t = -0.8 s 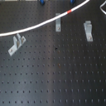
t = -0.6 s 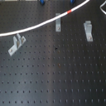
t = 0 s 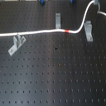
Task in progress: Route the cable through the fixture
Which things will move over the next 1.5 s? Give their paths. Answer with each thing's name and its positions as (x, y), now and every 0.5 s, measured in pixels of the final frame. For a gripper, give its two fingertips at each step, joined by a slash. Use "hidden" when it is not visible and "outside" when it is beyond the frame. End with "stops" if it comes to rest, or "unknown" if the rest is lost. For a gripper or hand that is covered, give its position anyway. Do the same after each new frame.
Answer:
robot gripper: (96, 4)/(96, 3) (87, 12)/(88, 10) (80, 21)/(81, 19) (74, 28)/(75, 26)

